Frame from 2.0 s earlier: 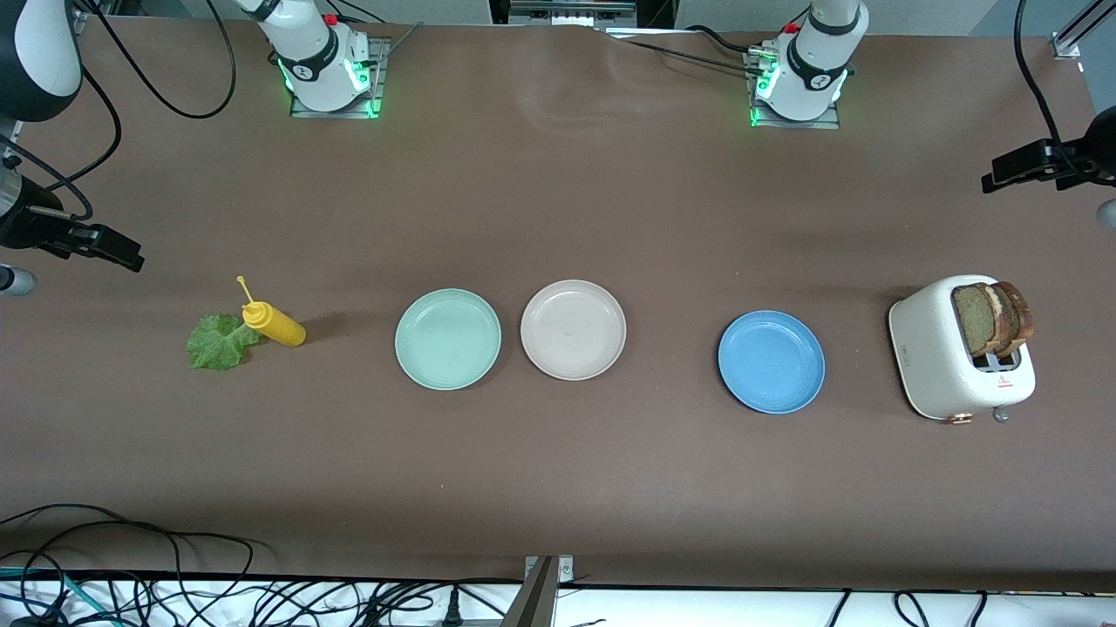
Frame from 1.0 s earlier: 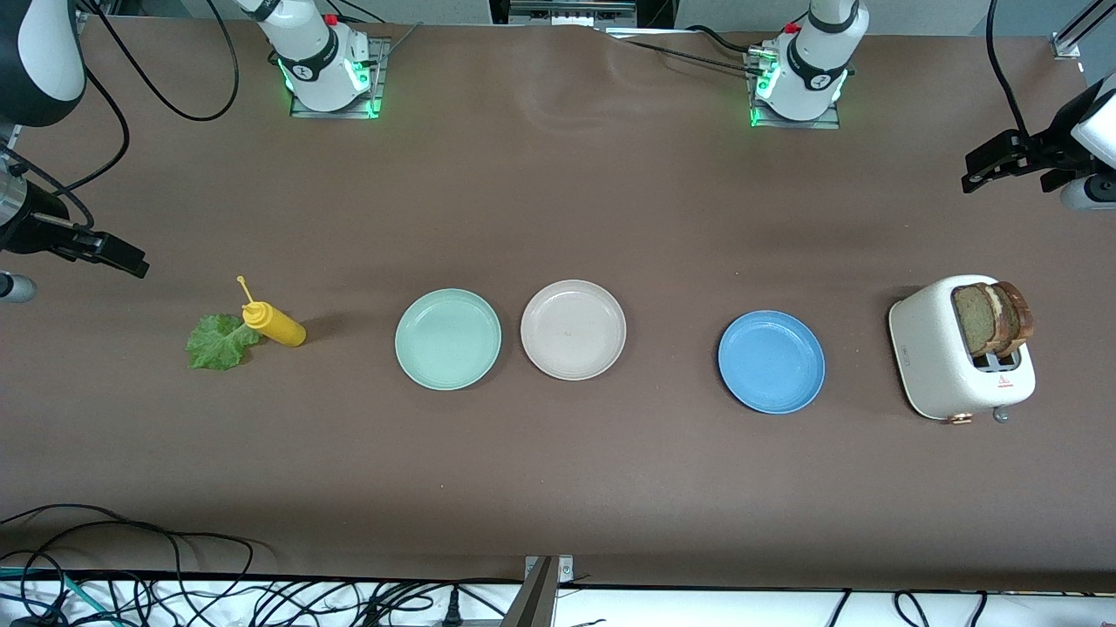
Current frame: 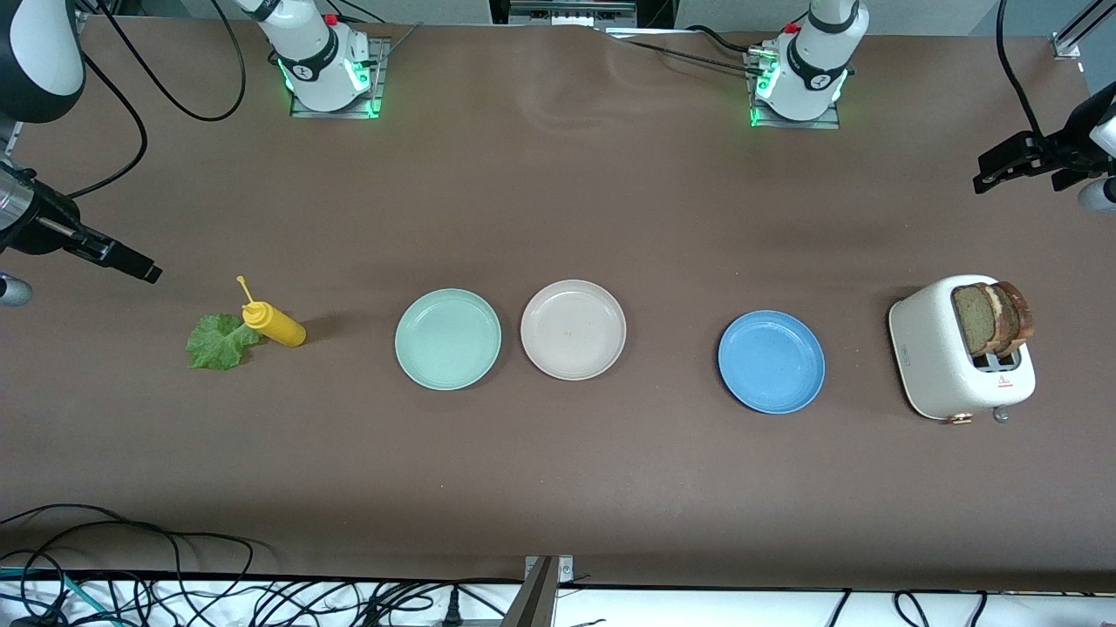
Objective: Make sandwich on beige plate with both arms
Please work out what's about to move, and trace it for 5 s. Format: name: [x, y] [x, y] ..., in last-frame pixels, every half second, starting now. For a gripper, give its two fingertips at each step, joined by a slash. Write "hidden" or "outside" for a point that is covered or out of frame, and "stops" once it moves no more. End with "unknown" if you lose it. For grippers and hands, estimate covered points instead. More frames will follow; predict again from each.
robot's right gripper: [100, 254]/[153, 276] [117, 252]/[171, 274] stops

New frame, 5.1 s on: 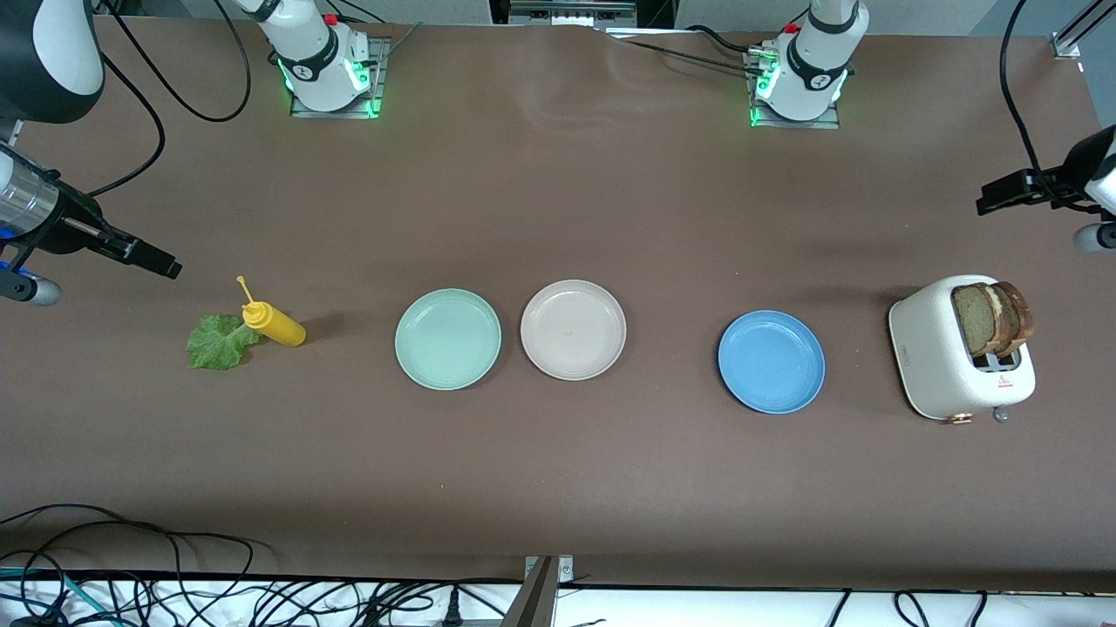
brown bread slice: [970, 324] [970, 324] [970, 324] [970, 324] [970, 324] [977, 324] [993, 320] [990, 295] [876, 288] [762, 281] [654, 277]
robot's left gripper: [982, 207]/[1049, 201] [992, 243]/[1057, 239] [970, 273]/[1030, 270] [953, 290]/[1009, 286] [946, 300]/[997, 297] [976, 299]/[994, 300] [1008, 293]/[1016, 294] [1024, 258]/[1030, 259] [931, 257]/[936, 258] [782, 252]/[786, 254] [675, 259]/[678, 260]

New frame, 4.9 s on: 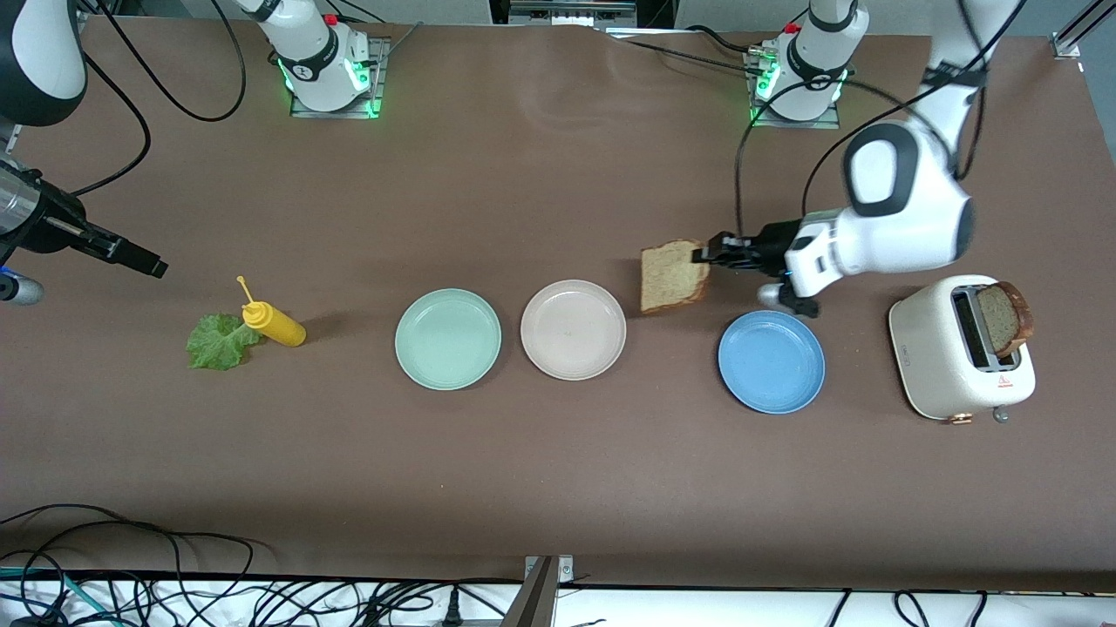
brown bread slice: [673, 275] [589, 283] [571, 310] [560, 313] [561, 317] [569, 323] [577, 329] stops
robot's left gripper: [692, 257]/[695, 258] [610, 268]/[613, 269] [592, 295]/[595, 296] [576, 296]/[578, 297] [576, 301]/[579, 303] [576, 298]/[587, 305] [626, 301]/[648, 329] [688, 313]/[705, 349] [758, 288]/[798, 322] [845, 233]/[908, 258] [964, 197]/[1040, 211]
robot's right gripper: [105, 249]/[160, 271] [105, 249]/[160, 271] [105, 249]/[160, 271] [95, 250]/[150, 270] [110, 259]/[163, 279] [106, 261]/[158, 283] [119, 270]/[169, 292] [149, 294]/[194, 314] [167, 311]/[209, 329] [178, 312]/[216, 333] [197, 317]/[230, 340]

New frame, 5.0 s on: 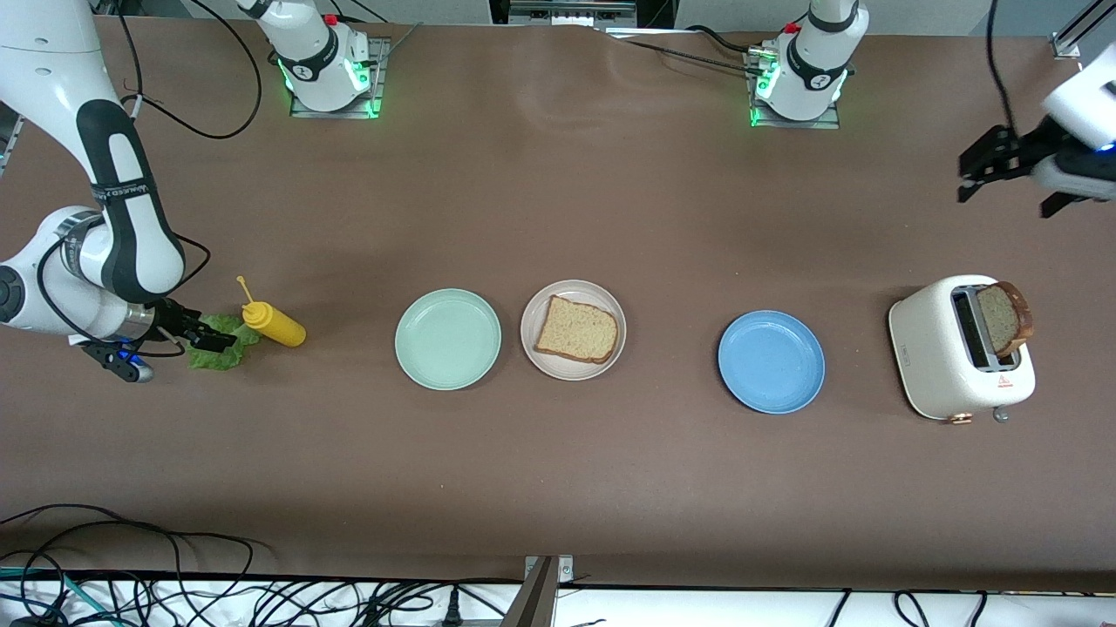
green lettuce leaf: [221, 341] [221, 341] [220, 344] [216, 341] [196, 328] [173, 310] [205, 310] [315, 328] [426, 345] [494, 358] [535, 370]
robot's left gripper: [961, 198]/[1037, 212] [971, 186]/[1041, 190] [975, 202]/[1045, 204] [966, 207]/[1037, 211] [968, 209]/[1038, 212] [972, 209]/[1043, 212] [981, 209]/[1051, 210] [980, 209]/[1050, 211] [981, 209]/[1050, 210] [982, 209]/[1052, 210] [1007, 208]/[1078, 205]
robot's right gripper: [197, 317]/[230, 340] [212, 317]/[242, 340] [225, 325]/[238, 334] [223, 332]/[226, 335] [195, 315]/[197, 317] [165, 293]/[168, 294] [195, 297]/[198, 299] [318, 297]/[322, 298] [436, 306]/[440, 306] [480, 352]/[484, 352] [527, 354]/[531, 353]

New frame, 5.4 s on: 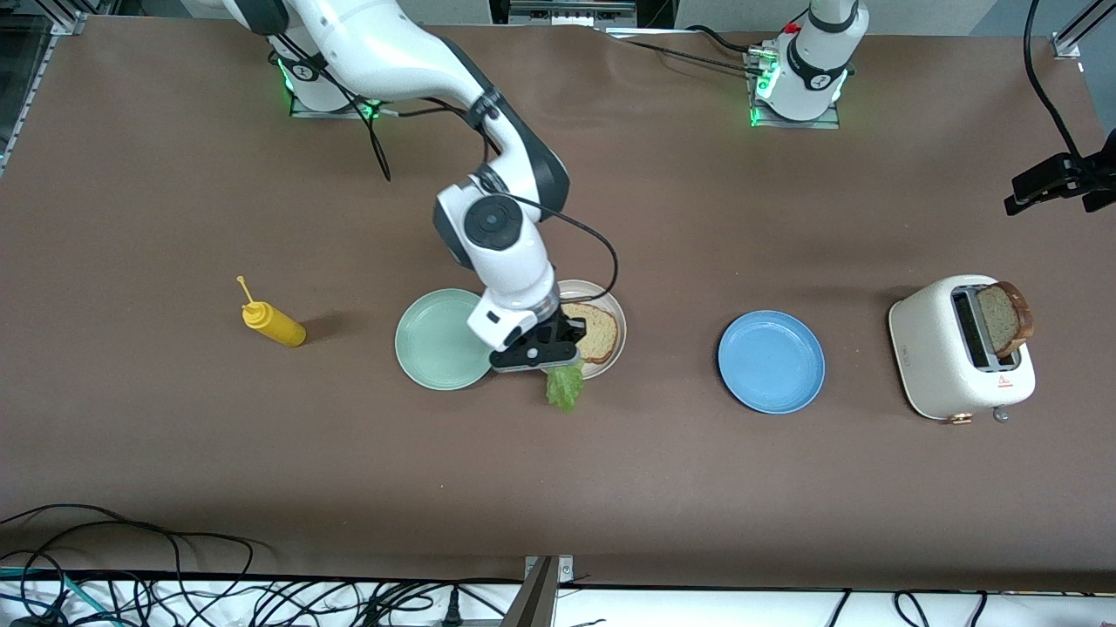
green lettuce leaf: [565, 378] [578, 365] [570, 354] [563, 347] [560, 344] stops
robot's right gripper: [553, 355]/[557, 355] [569, 344]/[573, 344] [561, 329]/[565, 329] [555, 319]/[558, 319] [541, 319]/[572, 320] [540, 313]/[589, 317] [483, 306]/[536, 314] [328, 307]/[390, 319] [154, 296]/[225, 299] [75, 285]/[145, 285] [46, 291]/[104, 287]

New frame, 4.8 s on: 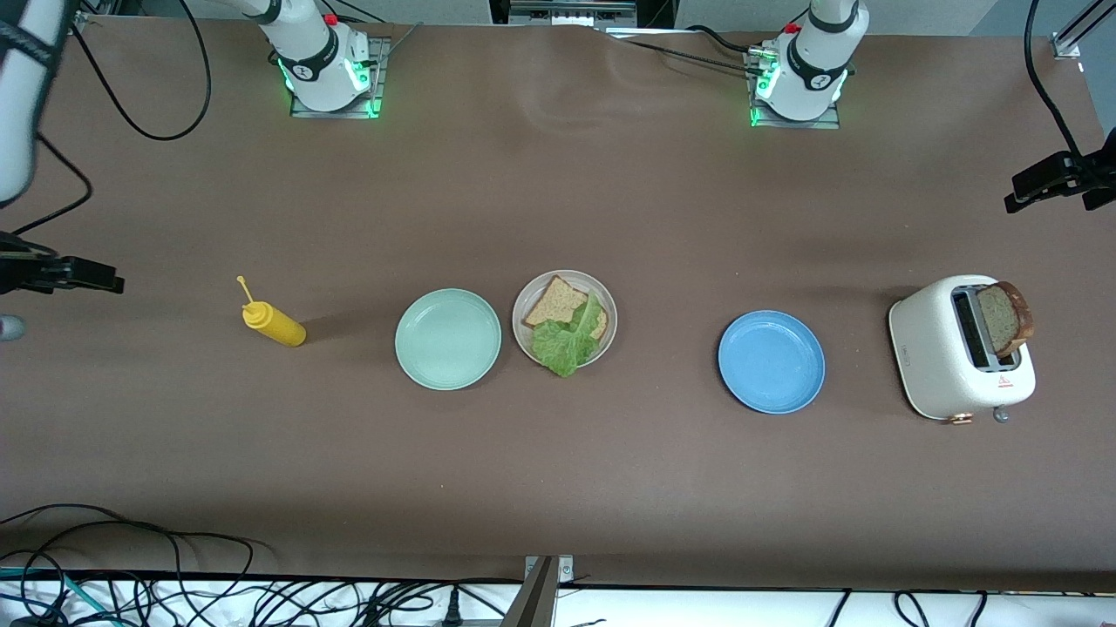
robot's right gripper: [55, 286]/[119, 286] [78, 309]/[124, 300] [139, 320]/[167, 297] [180, 326]/[201, 294] [218, 339]/[237, 305] [238, 338]/[254, 297] [246, 337]/[262, 294] [261, 344]/[276, 301] [263, 347]/[279, 306] [269, 347]/[282, 313] [274, 339]/[277, 332]

